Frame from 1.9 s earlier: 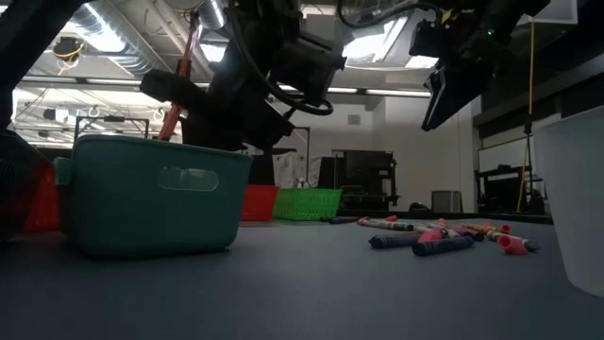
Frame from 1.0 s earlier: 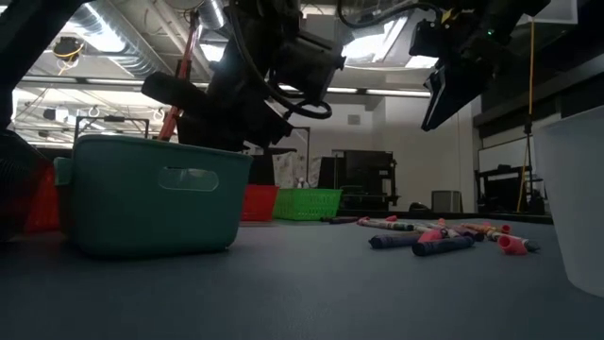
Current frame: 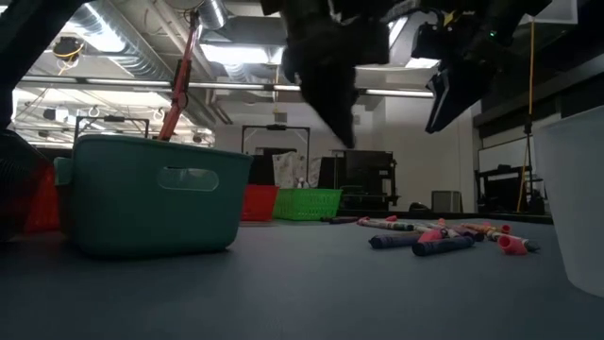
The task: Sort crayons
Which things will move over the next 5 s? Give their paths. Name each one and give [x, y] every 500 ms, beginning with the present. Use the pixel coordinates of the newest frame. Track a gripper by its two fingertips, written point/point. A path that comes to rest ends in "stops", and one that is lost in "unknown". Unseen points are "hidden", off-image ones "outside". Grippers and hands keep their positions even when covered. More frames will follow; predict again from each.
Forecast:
brown crayon with tan wrapper: [382, 225] [382, 225] [382, 225] [382, 225] [382, 225] [380, 225] [376, 225] [366, 224] [352, 221] [315, 207] [263, 188]
robot's left gripper: [354, 149]/[352, 147] [396, 148]/[395, 148] [384, 210]/[382, 212] [382, 213]/[379, 215] [374, 224]/[371, 226] [378, 223]/[375, 226] [371, 227]/[367, 229] [351, 234]/[349, 235] [344, 232]/[343, 233] [307, 189]/[305, 189] [221, 159]/[218, 157]
robot's right gripper: [438, 124]/[432, 127] [450, 130]/[443, 132] [455, 132]/[448, 133] [455, 132]/[448, 133] [455, 132]/[448, 134] [455, 132]/[448, 134] [460, 117]/[452, 118] [459, 101]/[452, 104] [446, 135]/[441, 138] [450, 147]/[444, 149] [449, 147]/[444, 149]

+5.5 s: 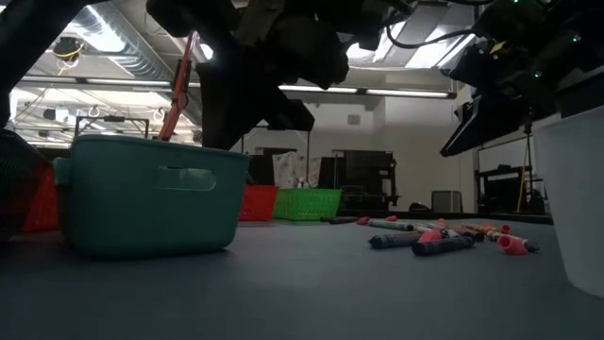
brown crayon with tan wrapper: [210, 168] [215, 169] [238, 124] [207, 125] [187, 144] hidden hidden hidden hidden hidden hidden
robot's left gripper: [210, 156]/[208, 155] [212, 158]/[212, 158] [234, 115]/[234, 114] [182, 131]/[182, 131] [190, 146]/[180, 139] [239, 141]/[227, 133] [365, 146]/[363, 143] [350, 181]/[357, 181] [336, 212]/[344, 213] [327, 225]/[334, 226] [335, 225]/[336, 225]

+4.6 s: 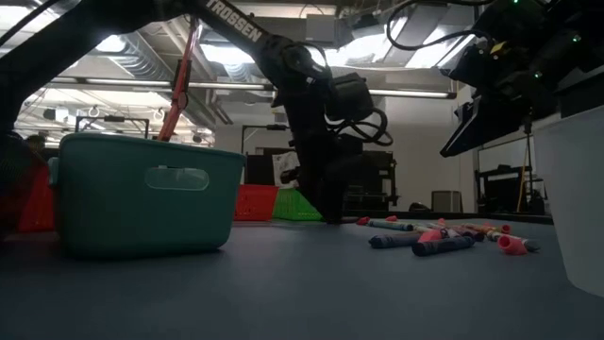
magenta crayon: [344, 220] [348, 220] [393, 182] [441, 132] [462, 73] [482, 42] [496, 25] [497, 26] [499, 25] [506, 20] [518, 23]
robot's left gripper: [328, 225]/[334, 226] [337, 224]/[337, 225] [383, 192]/[383, 192] [438, 137]/[438, 137] [458, 83]/[459, 83] [479, 52]/[479, 52] [495, 39]/[495, 39] [494, 41]/[494, 41] [495, 41]/[495, 41] [495, 59]/[503, 52] [453, 135]/[461, 130]
robot's right gripper: [450, 147]/[444, 149] [450, 148]/[444, 149] [448, 127]/[444, 131] [474, 60]/[472, 68] [493, 38]/[491, 48] [497, 26]/[492, 37] [507, 5]/[497, 19] outside/[502, 13] [511, 2]/[508, 5] outside/[513, 1] outside

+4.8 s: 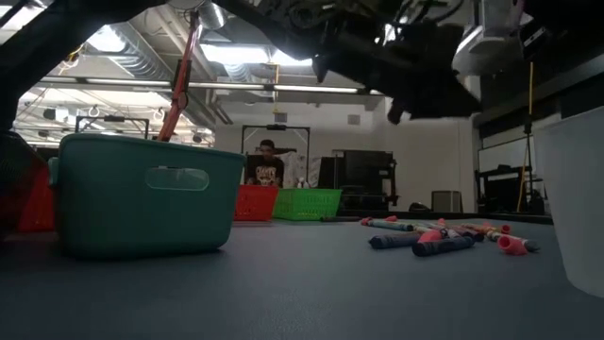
magenta crayon: [515, 13] [521, 39] [557, 52] hidden hidden hidden hidden hidden hidden hidden hidden
robot's left gripper: [473, 112]/[482, 107] [432, 151]/[438, 148] [419, 166]/[425, 163] [416, 169]/[422, 167] [404, 171]/[411, 170] [378, 175]/[383, 173] [382, 144]/[387, 143] [378, 146]/[383, 145] [383, 142]/[389, 141] [367, 177]/[372, 177] [369, 189]/[374, 190]
robot's right gripper: outside [519, 16]/[517, 19] outside outside outside outside outside outside outside outside outside

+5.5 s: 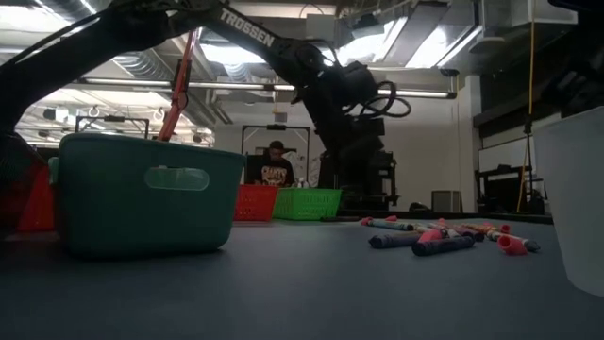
robot's left gripper: [365, 192]/[369, 193] [365, 132]/[369, 131] [352, 119]/[355, 116] [296, 109]/[299, 105] [275, 125]/[277, 121] [277, 123]/[278, 119] stops
robot's right gripper: outside [476, 95]/[463, 113] [411, 137]/[409, 145] [368, 159]/[369, 164] [346, 186]/[347, 187] [347, 202]/[349, 201] [343, 189]/[345, 189] [344, 201]/[347, 200] [339, 202]/[344, 200] [341, 216]/[345, 213] [347, 221]/[348, 219]

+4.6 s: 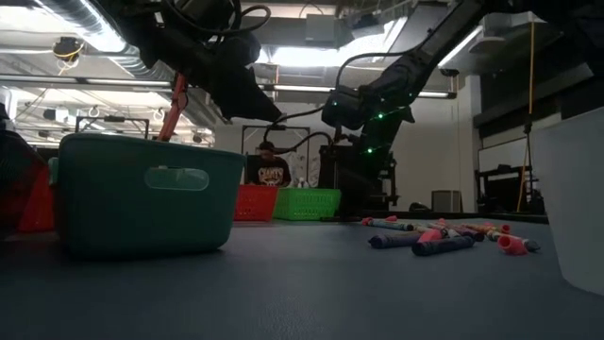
dark crayon: [339, 219] [339, 219] [346, 217] [354, 214] [361, 212] [396, 153] [479, 88] hidden hidden hidden hidden
robot's right gripper: [341, 217]/[344, 213] [348, 222]/[349, 220] [350, 223]/[351, 222] [354, 225]/[354, 224] [364, 207]/[364, 207] [403, 145]/[403, 145] [566, 73]/[562, 77] outside outside outside outside

